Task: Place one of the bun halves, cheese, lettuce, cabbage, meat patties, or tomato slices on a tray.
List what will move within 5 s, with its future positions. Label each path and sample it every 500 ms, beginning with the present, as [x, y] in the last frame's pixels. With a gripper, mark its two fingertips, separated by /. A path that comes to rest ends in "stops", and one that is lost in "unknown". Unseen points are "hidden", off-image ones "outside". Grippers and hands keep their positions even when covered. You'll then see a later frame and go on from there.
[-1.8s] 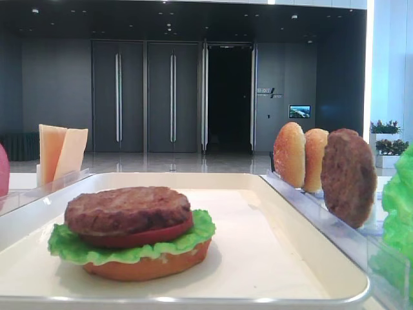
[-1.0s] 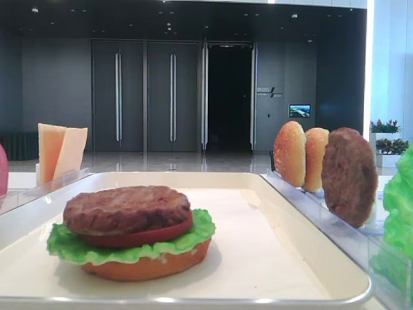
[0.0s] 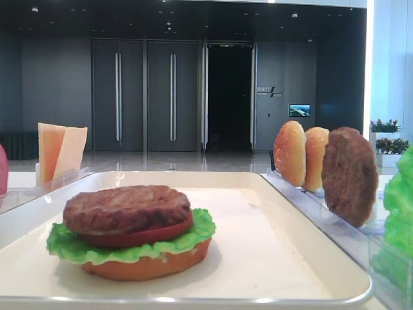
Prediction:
pale orange cheese slice: [70, 158] [70, 158] [70, 158] [70, 158] [70, 158] [70, 158] [71, 161] [73, 161] [102, 79] [126, 29] [147, 3]
robot's left gripper: outside outside outside/[34, 126] [56, 121]/[103, 116] [63, 117]/[109, 111] [63, 139]/[109, 134] [78, 146]/[96, 145] [86, 145]/[88, 145] [104, 75]/[105, 74] outside outside

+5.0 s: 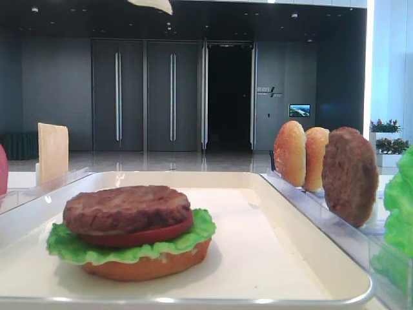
pale orange cheese slice: [148, 1] [156, 24] [159, 85] [142, 105] [122, 121] [112, 136] [108, 142] [112, 156] [114, 164] [100, 185] [102, 196]
robot's left gripper: outside outside [135, 52]/[136, 49] [111, 74]/[112, 72] [97, 79]/[98, 77] [93, 102]/[94, 100] [89, 106]/[90, 103] [90, 125]/[91, 123] [93, 128]/[94, 126] [77, 169]/[102, 127] [50, 186]/[101, 122]

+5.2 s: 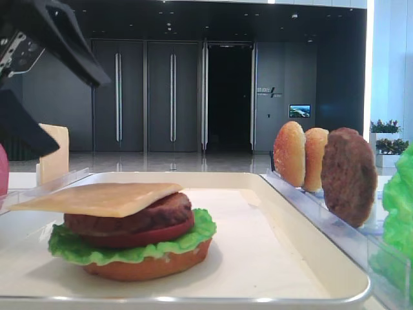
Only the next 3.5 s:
robot's left gripper: [59, 158]/[107, 95] [5, 89]/[54, 56] outside outside outside stops

